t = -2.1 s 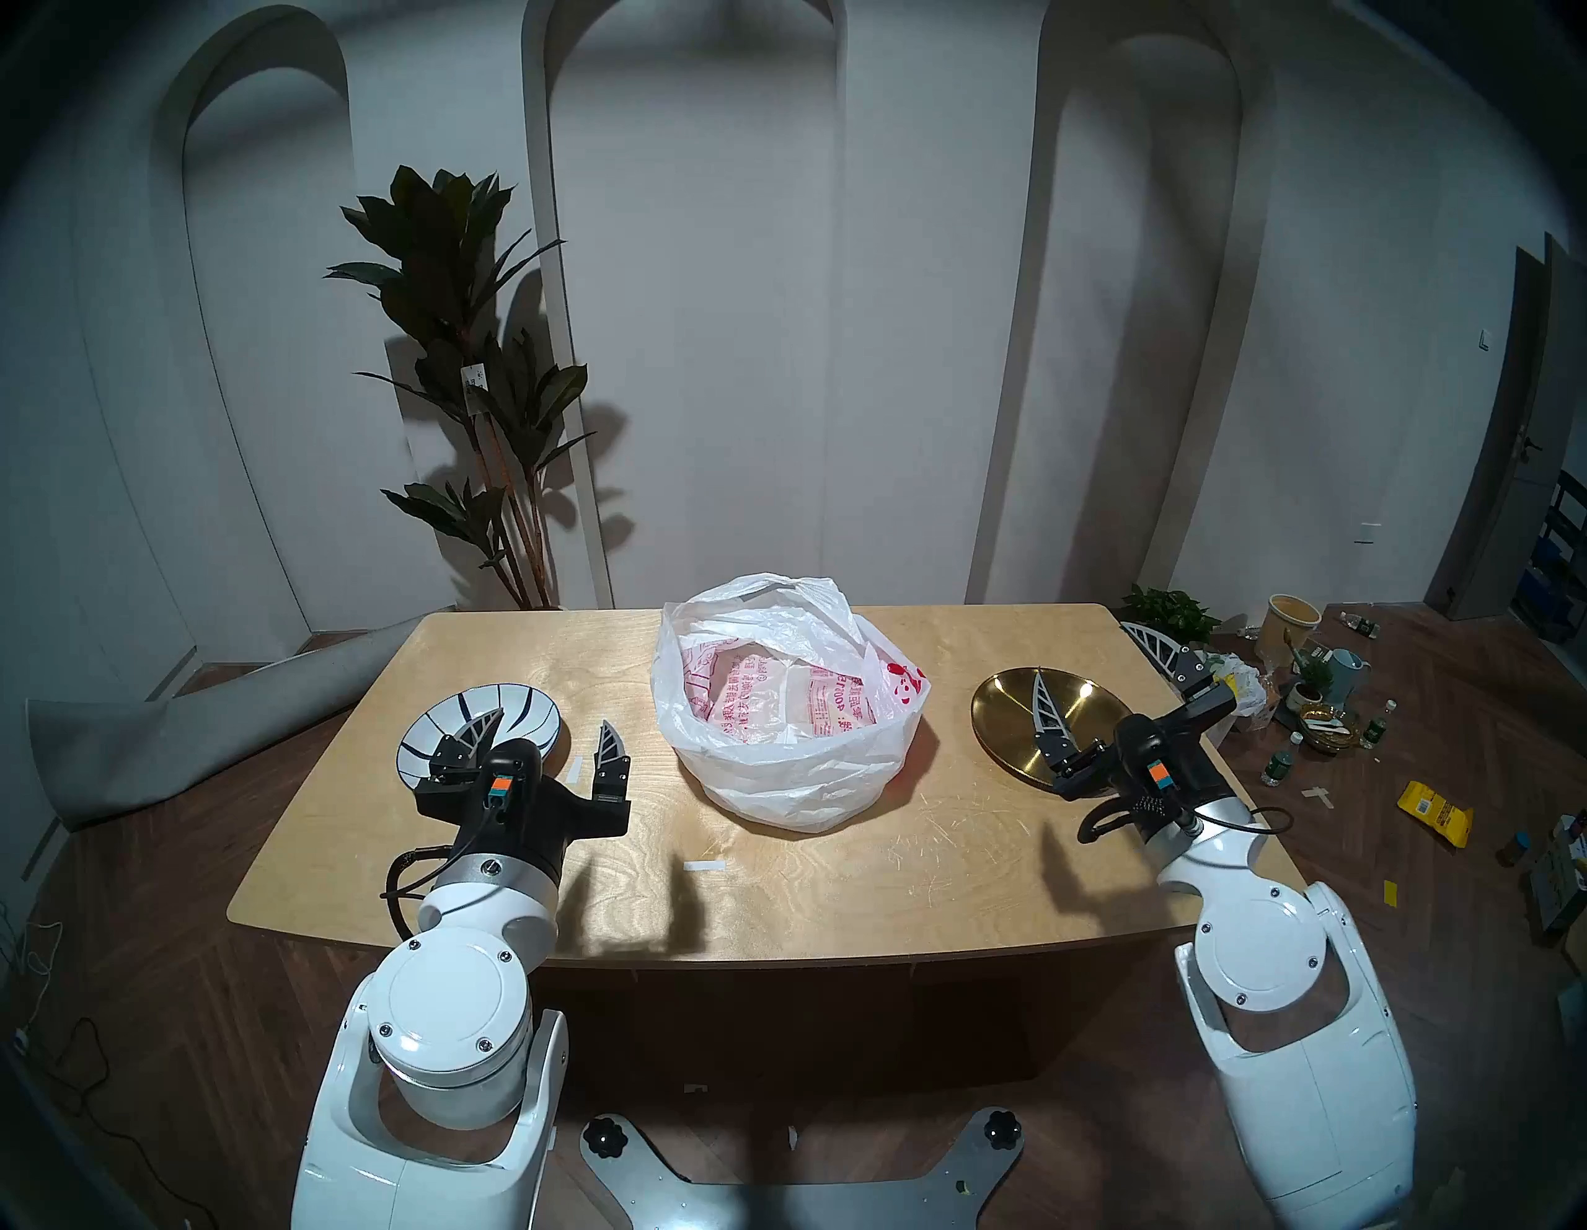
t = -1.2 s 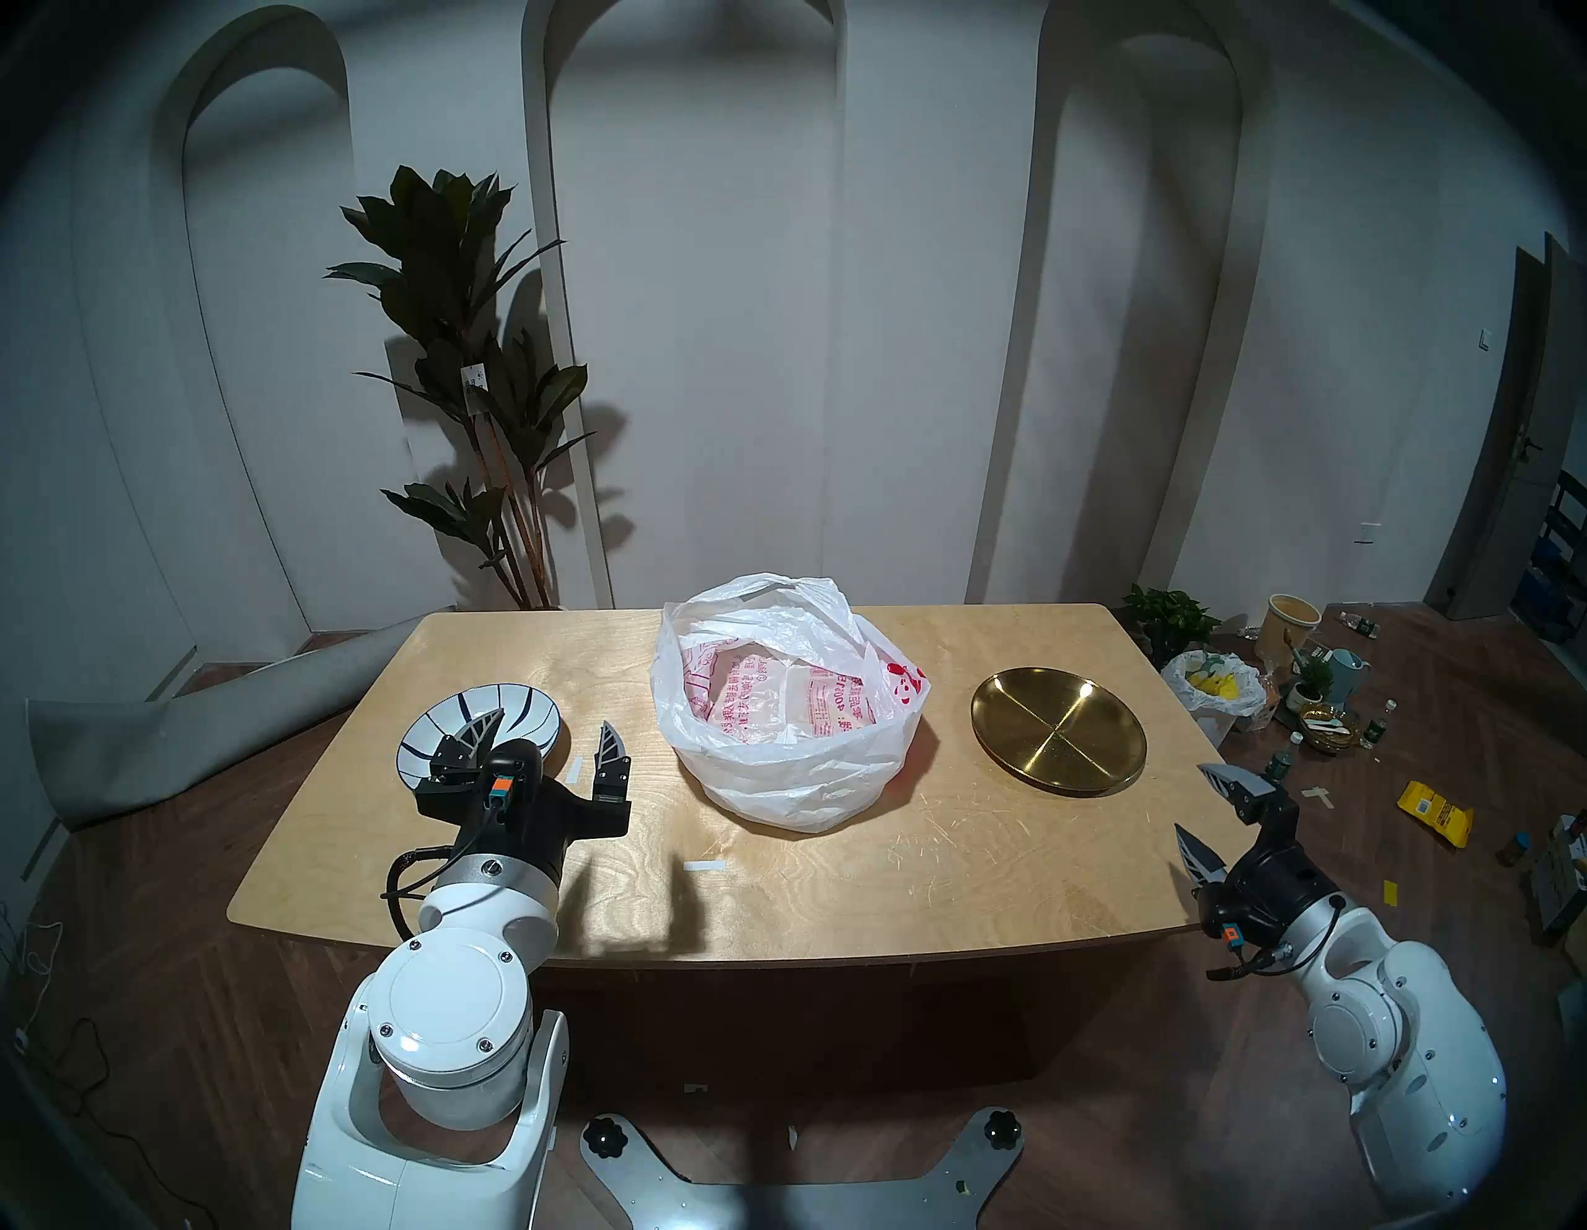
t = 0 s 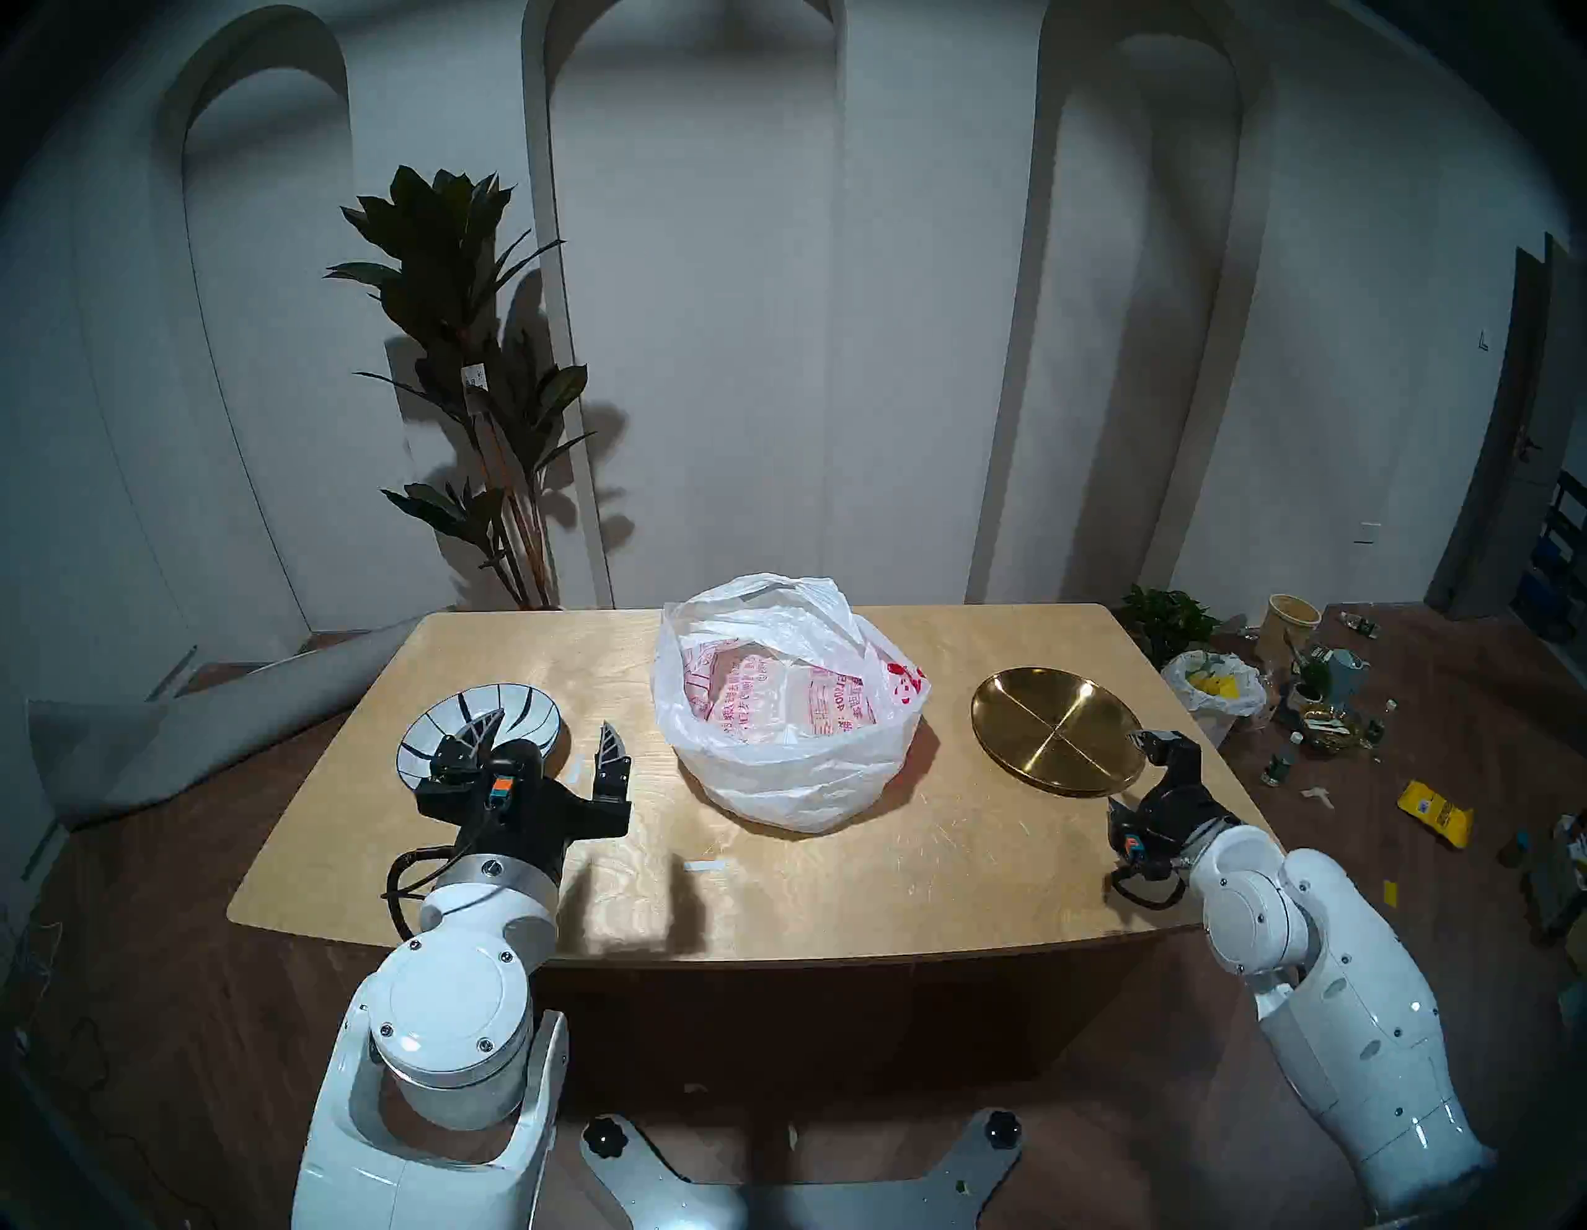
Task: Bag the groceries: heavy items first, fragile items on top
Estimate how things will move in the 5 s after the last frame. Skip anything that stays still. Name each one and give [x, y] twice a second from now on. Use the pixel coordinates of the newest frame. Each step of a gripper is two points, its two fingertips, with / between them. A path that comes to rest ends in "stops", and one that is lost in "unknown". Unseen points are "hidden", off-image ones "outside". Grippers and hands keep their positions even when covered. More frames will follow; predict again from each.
gold metal plate: [1059, 729] [1059, 729] [1057, 727] [1054, 722] [1051, 713] [1045, 696] [1024, 639] [1003, 583] [970, 543] [883, 569] [796, 595]
robot's right gripper: [1115, 732]/[1103, 796] [1109, 752]/[1107, 818] [1100, 734]/[1101, 797] [1079, 740]/[1080, 800] [1078, 777]/[1078, 779] [1072, 740]/[1072, 742] [1060, 714]/[1060, 716] [1048, 661]/[1048, 663] [989, 563]/[988, 566] [875, 588]/[875, 591] [825, 632]/[825, 634]

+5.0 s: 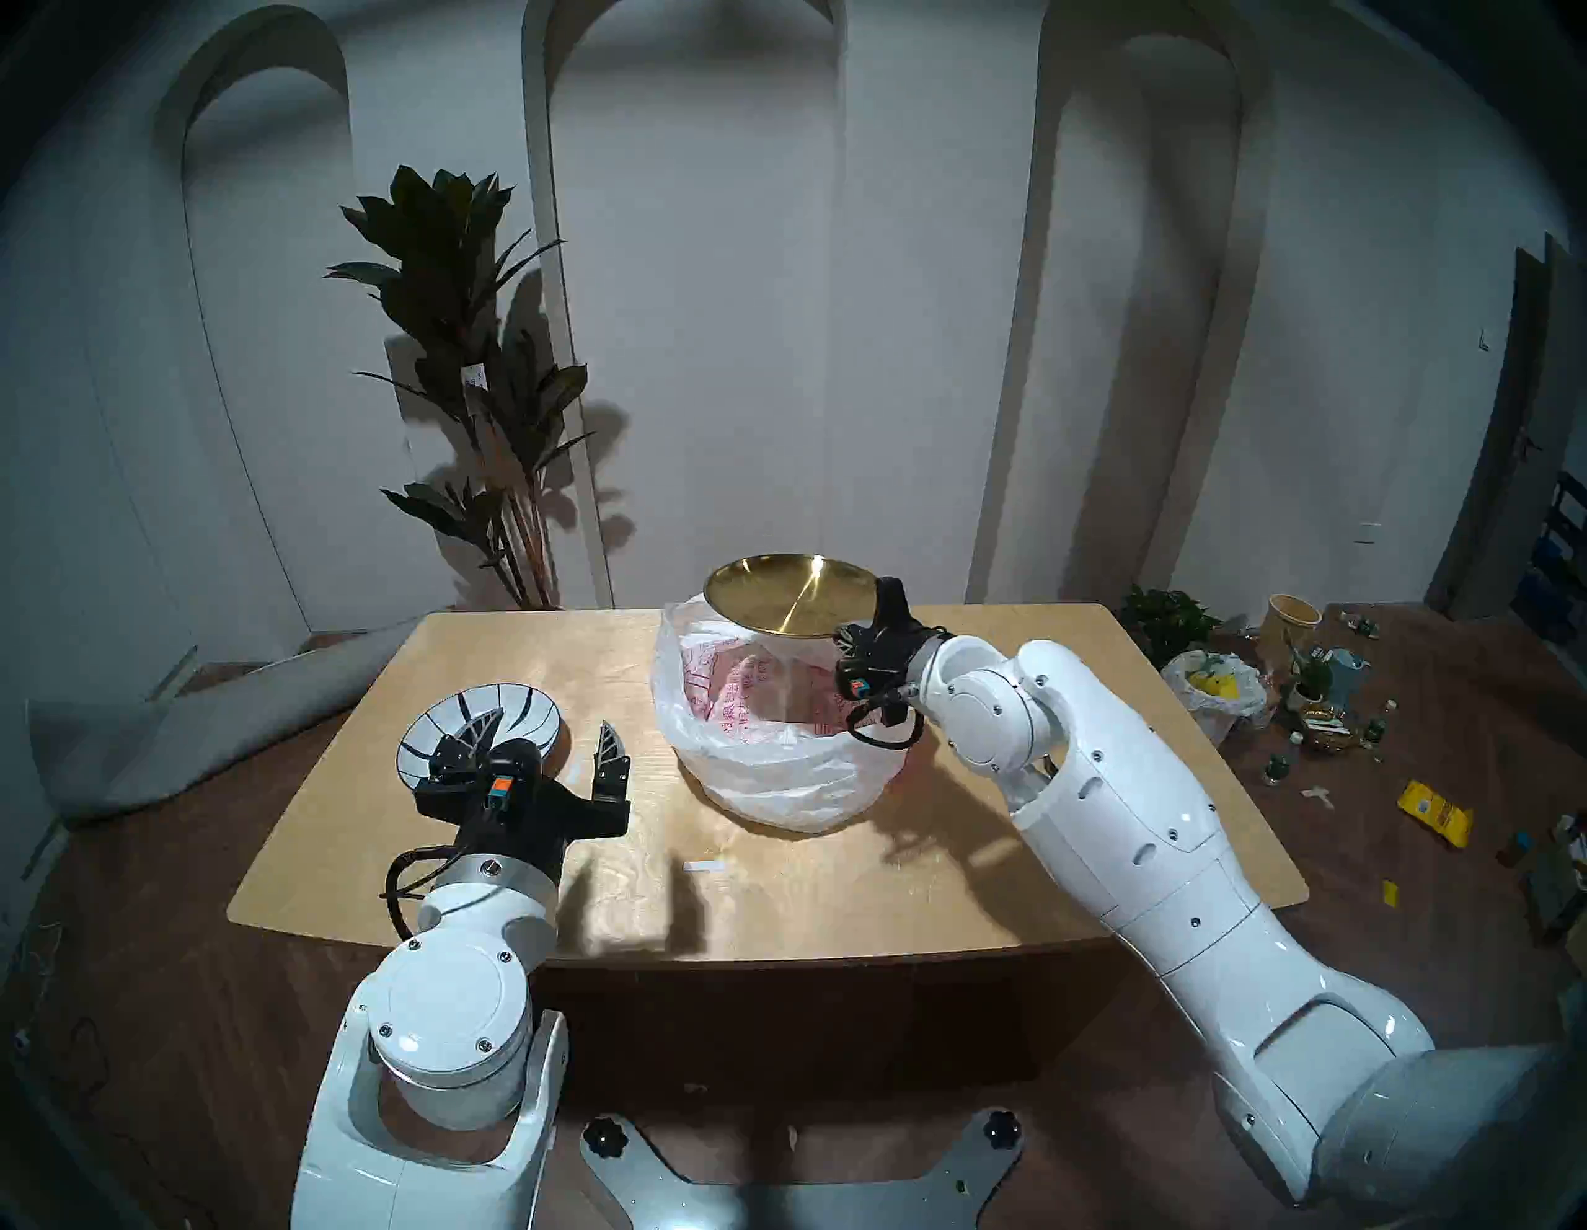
gold metal plate: [796, 595] [771, 609] [774, 646] [787, 676] [789, 685] [789, 694] stops
robot's left gripper: [500, 714]/[595, 726] [501, 714]/[595, 726] [500, 714]/[595, 726] [500, 714]/[595, 726] [500, 714]/[595, 726] [501, 714]/[596, 726] [501, 715]/[596, 727] [503, 714]/[597, 728] [481, 666]/[567, 707] [462, 691]/[528, 757] [314, 589]/[387, 657]
robot's right gripper: [825, 632]/[825, 634] [784, 646]/[784, 648] [798, 685]/[798, 688] [815, 714]/[815, 716] [804, 701]/[804, 703] [775, 594]/[784, 665] [830, 438]/[813, 517] [1039, 405]/[998, 472] [1159, 482]/[1109, 538] [1163, 515]/[1111, 567] [1165, 513]/[1112, 564]

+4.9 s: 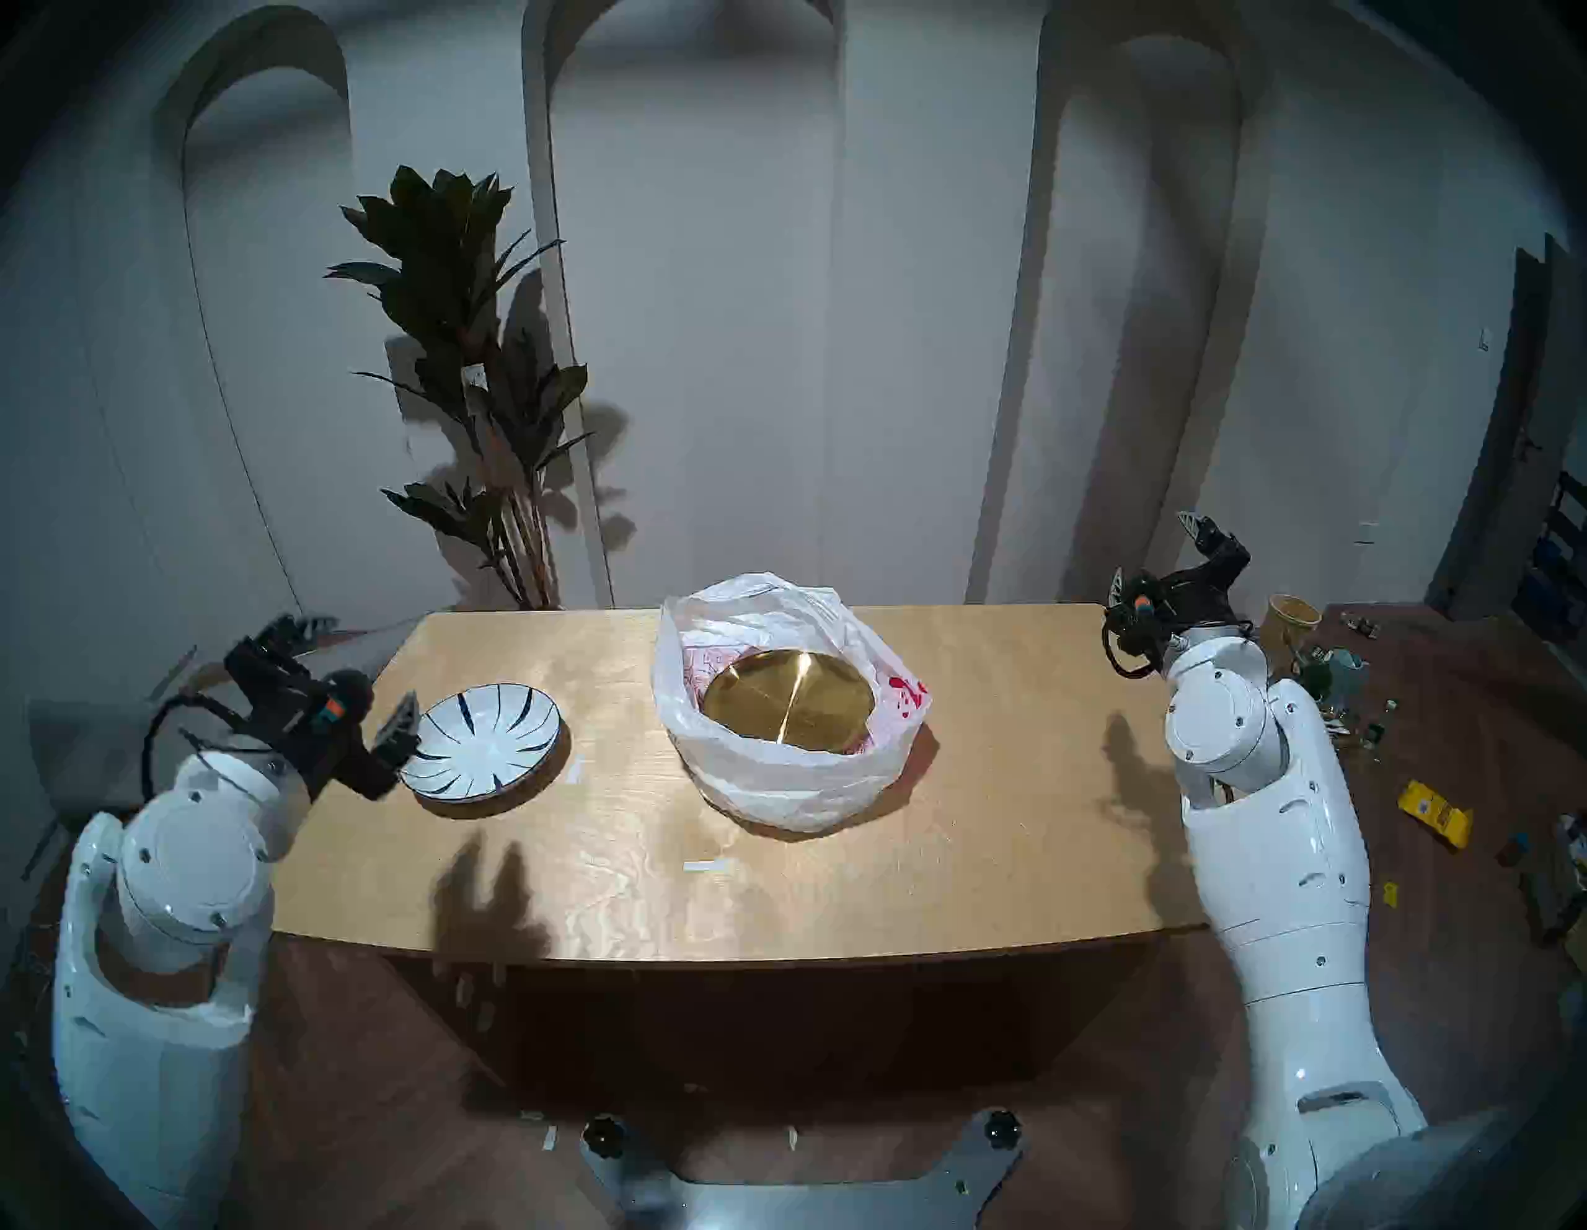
robot's left gripper: [335, 629]/[405, 695] [359, 541]/[420, 618] [446, 657]/[472, 735] [485, 742]/[489, 820] [466, 725]/[477, 796] [487, 752]/[499, 817] [474, 774]/[485, 834] [497, 767]/[510, 826] [489, 799]/[490, 800] stops

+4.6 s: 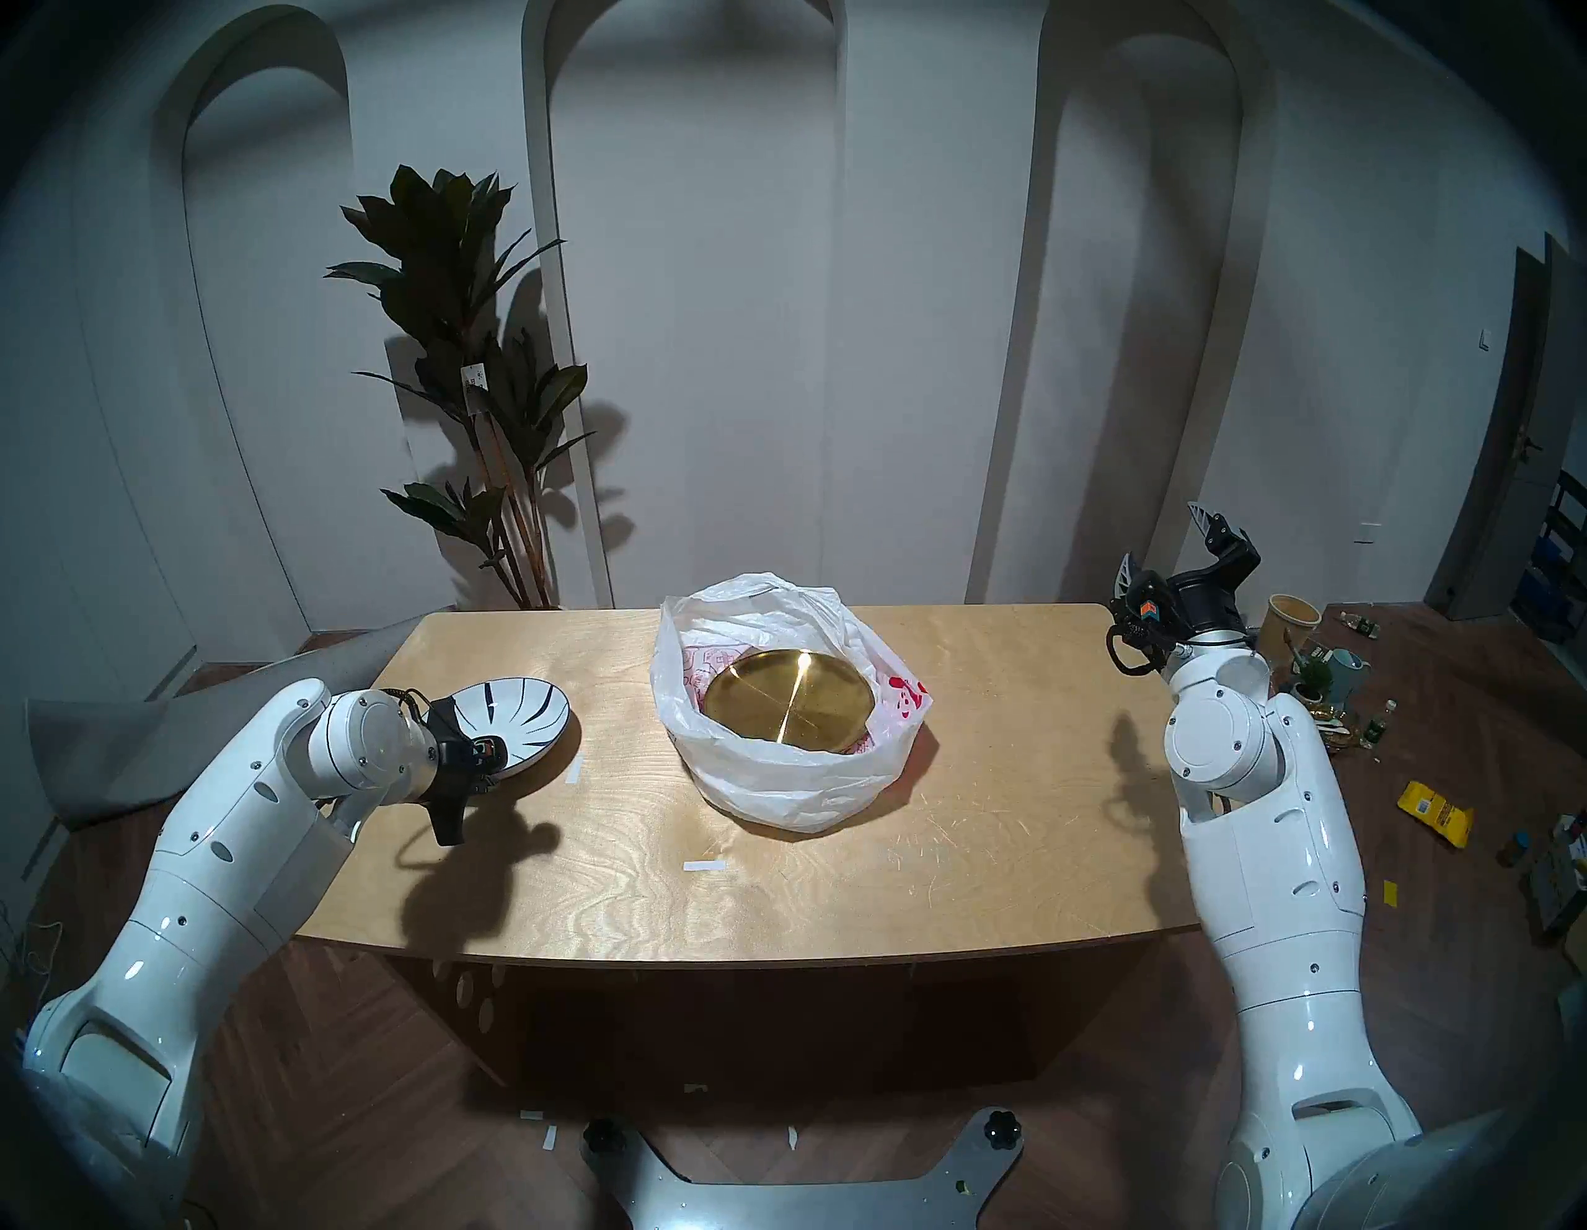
white plate with black stripes: [491, 729] [501, 722] [511, 714] [513, 699] [537, 666] [574, 631] [641, 620] [720, 634] [748, 657] [776, 680] [788, 690]
robot's left gripper: [490, 782]/[491, 784] [488, 793]/[488, 796] [477, 766]/[477, 768] [496, 752]/[496, 754] [529, 706]/[529, 709] [550, 675]/[549, 677] [624, 663]/[624, 666] [704, 666]/[704, 669] [744, 694]/[744, 696] [766, 710]/[765, 712] [779, 718]/[778, 720]
robot's right gripper: [1176, 502]/[1119, 550] [1176, 502]/[1119, 550] [1176, 502]/[1119, 551] [1176, 502]/[1119, 551] [1176, 503]/[1119, 551] [1244, 579]/[1197, 626] [1230, 644]/[1192, 694] stops

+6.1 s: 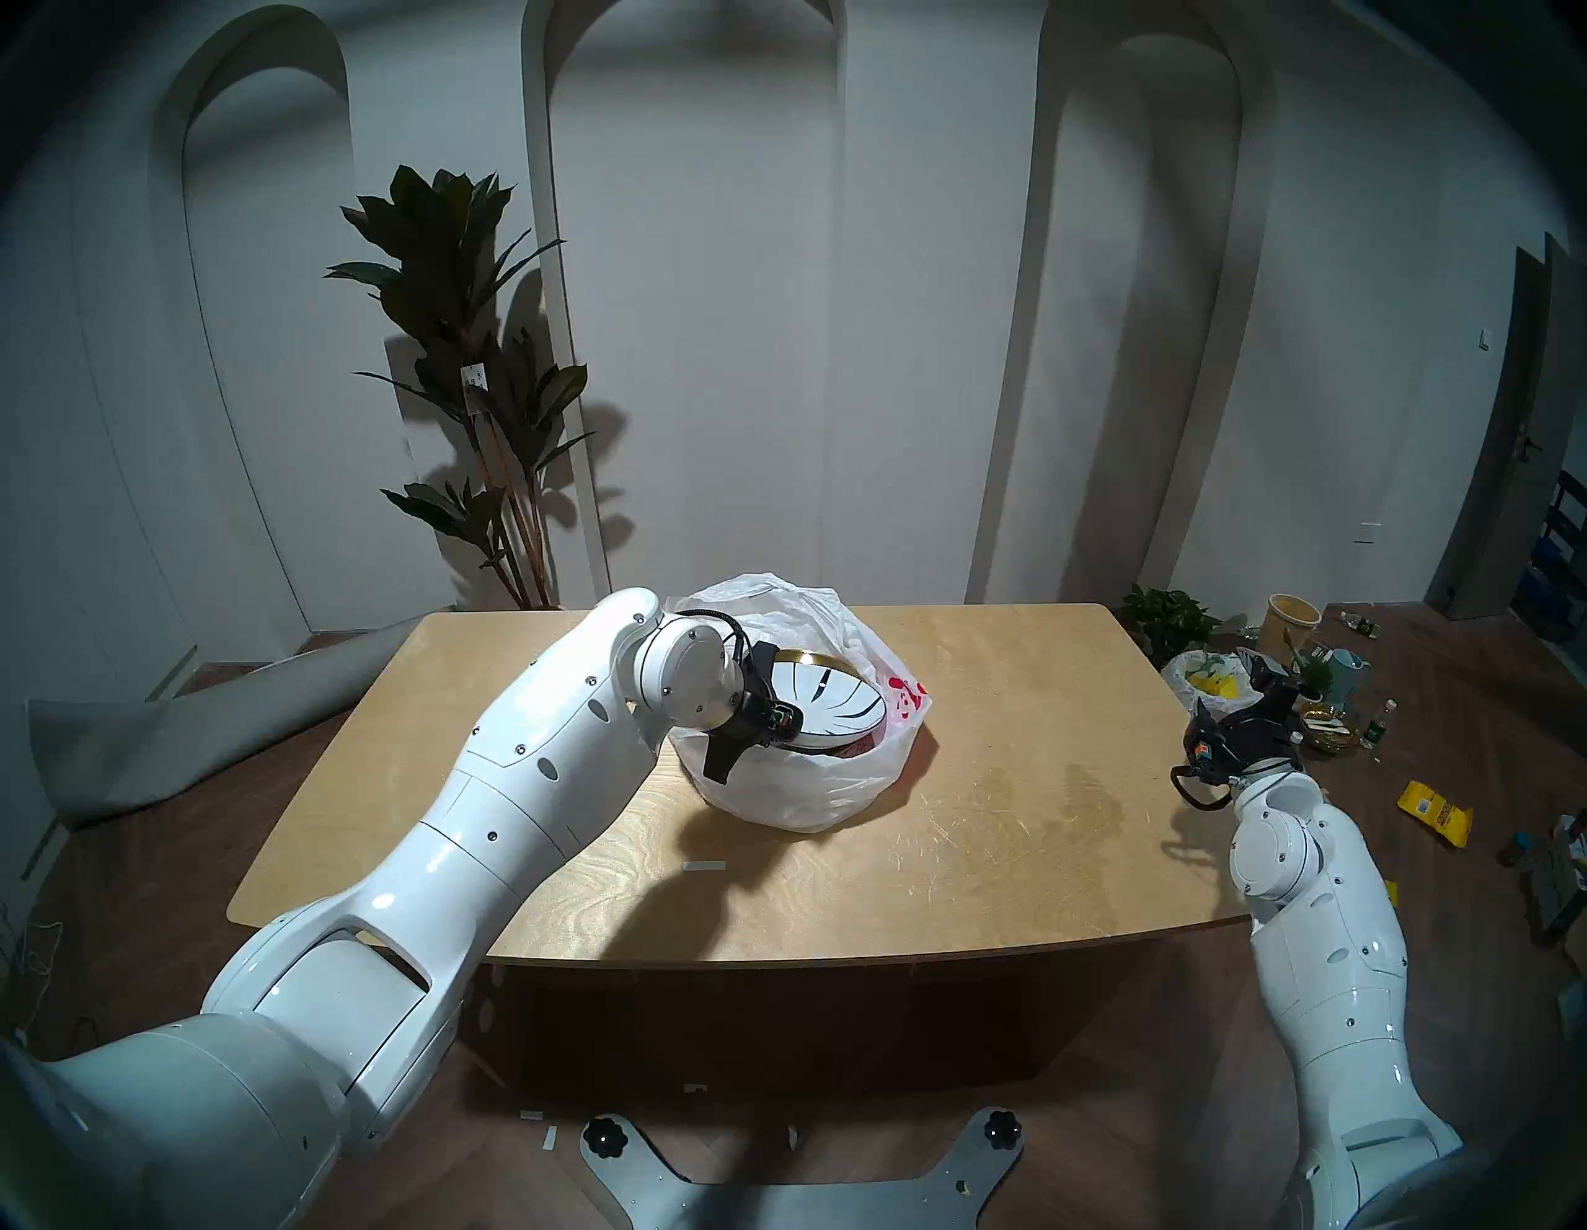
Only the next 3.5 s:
robot's left gripper: [779, 735]/[779, 737] [782, 740]/[781, 741] [778, 711]/[764, 747] [766, 576]/[758, 644] [745, 348]/[771, 427] [684, 359]/[729, 431] [639, 414]/[696, 474] [636, 523]/[697, 567]
robot's right gripper: [1227, 645]/[1189, 694] [1228, 645]/[1190, 694] [1228, 645]/[1190, 695] [1228, 646]/[1189, 696] [1227, 649]/[1189, 699] [1185, 589]/[1139, 637] [1149, 556]/[1092, 599] [1132, 536]/[1064, 573]

